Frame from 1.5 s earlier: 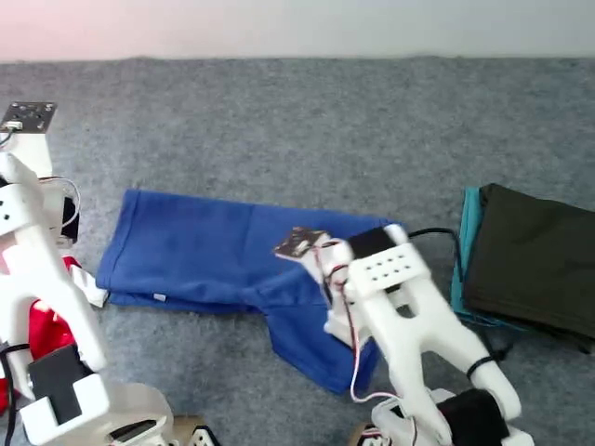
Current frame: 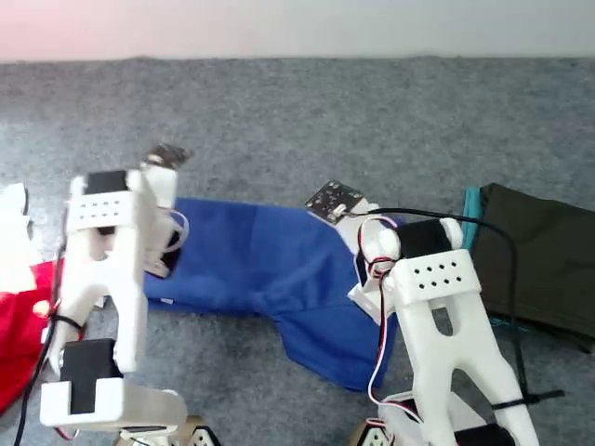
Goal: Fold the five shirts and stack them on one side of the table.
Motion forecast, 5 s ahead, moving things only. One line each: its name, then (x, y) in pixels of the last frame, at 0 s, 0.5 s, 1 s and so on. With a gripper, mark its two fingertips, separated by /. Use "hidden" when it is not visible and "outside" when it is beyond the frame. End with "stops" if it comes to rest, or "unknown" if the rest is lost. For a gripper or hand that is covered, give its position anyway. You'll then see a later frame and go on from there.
blue shirt: (268, 272) (268, 273) (269, 273) (270, 273) (270, 273) (270, 273) (270, 273) (267, 269) (259, 261) (255, 257) (255, 257)
left gripper: (149, 274)/(162, 275) (181, 288)/(193, 291) (214, 303)/(224, 306) (244, 313)/(252, 317) (263, 305)/(272, 311) (318, 367)/(324, 379) (338, 366)/(341, 387) (338, 351)/(340, 358) (329, 313)/(333, 320) (314, 276)/(320, 282) (307, 245)/(315, 251)
right gripper: (387, 307)/(378, 312) (401, 314)/(392, 319) (416, 321)/(406, 325) (436, 333)/(425, 336) (479, 361)/(466, 361) (493, 372)/(480, 370) stops

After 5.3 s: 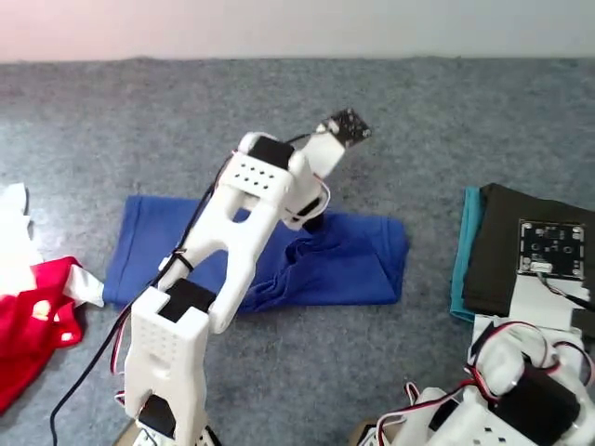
left gripper: (303, 227)/(311, 232) (303, 224)/(319, 231) (293, 240)/(306, 247) (283, 256)/(292, 262) (278, 263)/(285, 269) (280, 257)/(287, 262) (281, 257)/(289, 263) (276, 265)/(284, 270) (257, 262)/(265, 267) (262, 270)/(271, 275) (269, 276)/(278, 281)

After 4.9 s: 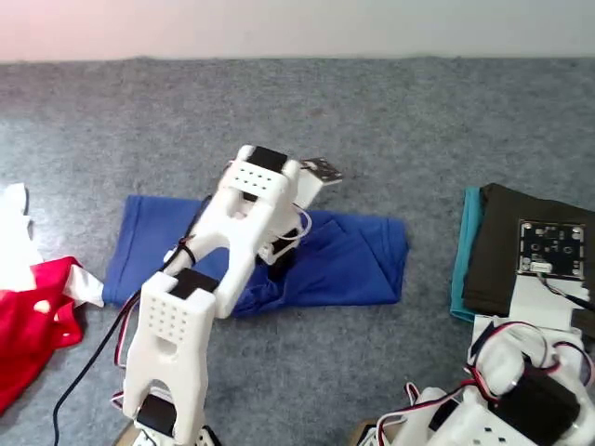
blue shirt: (255, 257) (255, 257) (255, 257) (255, 257) (255, 257) (255, 257) (255, 257) (255, 257) (254, 256) (254, 249) (265, 246)
left gripper: (267, 276)/(275, 282) (279, 274)/(287, 279) (291, 271)/(299, 277) (290, 269)/(298, 275) (281, 267)/(289, 273) (271, 265)/(280, 270) (175, 235)/(208, 242) (123, 254)/(161, 258) (121, 251)/(151, 253) (138, 233)/(147, 233) (176, 214)/(185, 216)
right gripper: (492, 374)/(479, 372) (492, 374)/(479, 372) (492, 374)/(479, 372) (492, 374)/(479, 372) (492, 374)/(479, 372) (492, 374)/(479, 372) (489, 376)/(476, 374) (487, 378)/(474, 376) (484, 381)/(471, 379) stops

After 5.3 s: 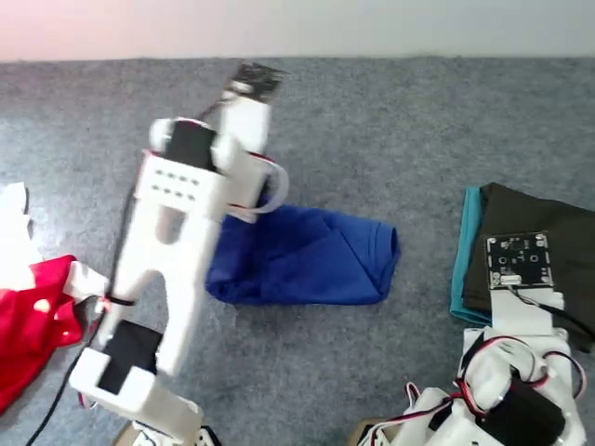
blue shirt: (290, 247) (319, 253) (318, 266) stops
left gripper: (235, 215)/(244, 218) (336, 230)/(345, 235) (333, 229)/(350, 234) (298, 254)/(309, 259) (323, 290)/(332, 296) (320, 282)/(329, 289) (320, 309)/(328, 316) (274, 303)/(284, 308) (216, 285)/(229, 289) (158, 268)/(173, 270) (116, 296)/(132, 297)
right gripper: (482, 383)/(470, 383) (482, 384)/(469, 385) (482, 384)/(469, 385) (482, 384)/(469, 385) (482, 384)/(469, 385) (482, 384)/(469, 385) (482, 384)/(469, 385) (481, 383)/(467, 384) (479, 383)/(466, 383) (478, 382)/(465, 383) (435, 315)/(422, 317)

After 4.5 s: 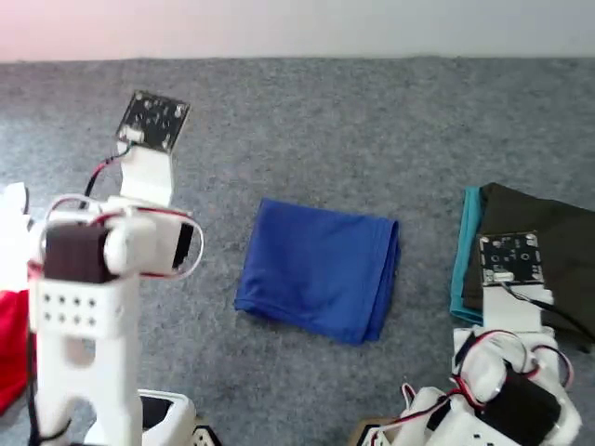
blue shirt: (318, 269) (318, 269) (318, 269) (318, 269) (322, 263) (330, 255) (328, 256) (325, 258) (327, 258) (349, 234) (349, 234)
left gripper: (158, 268)/(173, 270) (116, 296)/(132, 297) (74, 325)/(90, 323) (68, 331)/(84, 327) (65, 333)/(81, 329) (65, 333)/(81, 329) (68, 334)/(84, 330) stops
right gripper: (478, 382)/(465, 383) (435, 315)/(422, 317) (391, 249)/(379, 252) (388, 248)/(377, 250) (394, 239)/(384, 242) (407, 225)/(397, 228) (384, 234)/(371, 234) (366, 266)/(355, 267) (379, 260)/(370, 265) (399, 207)/(394, 215) (400, 203)/(389, 208)

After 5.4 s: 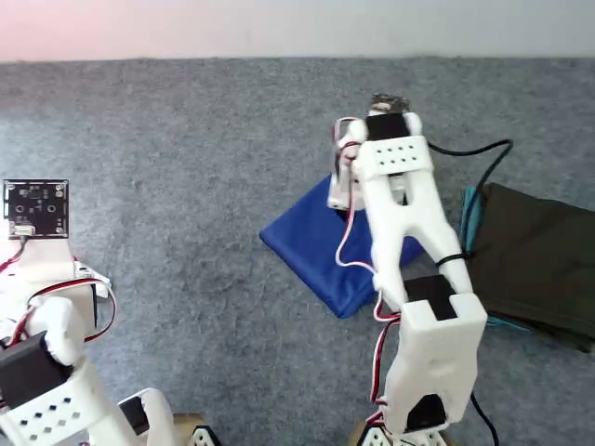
blue shirt: (349, 234) (349, 234) (348, 232) (408, 223) (469, 214) (513, 214) (533, 230) (553, 246) stops
left gripper: (72, 334)/(87, 331) (72, 334)/(87, 331) (73, 336)/(89, 333) (71, 337)/(86, 333) (68, 339)/(84, 334) (67, 339)/(82, 335) (66, 340)/(81, 336) (66, 341)/(81, 336) (66, 353)/(80, 349) (65, 364)/(80, 362) (60, 356)/(76, 359)
right gripper: (370, 217)/(344, 221) (367, 223)/(337, 216) (358, 225)/(348, 220) (421, 212)/(411, 209) (485, 200)/(474, 198) (531, 198)/(519, 197) (551, 213)/(540, 212) (571, 229)/(560, 227) (530, 285)/(518, 283) (490, 341)/(477, 339) (479, 359)/(466, 358)

